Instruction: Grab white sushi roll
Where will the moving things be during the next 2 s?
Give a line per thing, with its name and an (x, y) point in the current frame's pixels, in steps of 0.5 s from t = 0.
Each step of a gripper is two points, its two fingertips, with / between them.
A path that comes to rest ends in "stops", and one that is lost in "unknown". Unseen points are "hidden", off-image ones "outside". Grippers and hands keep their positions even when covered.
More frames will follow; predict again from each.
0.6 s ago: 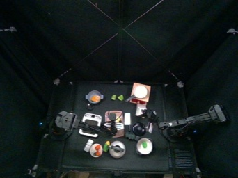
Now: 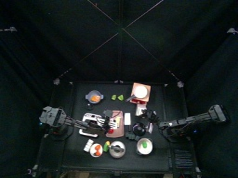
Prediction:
robot's left gripper: (108, 118)/(116, 121) (100, 125)/(108, 127) (90, 138)/(98, 142) (89, 140)/(96, 145) (88, 142)/(95, 146)

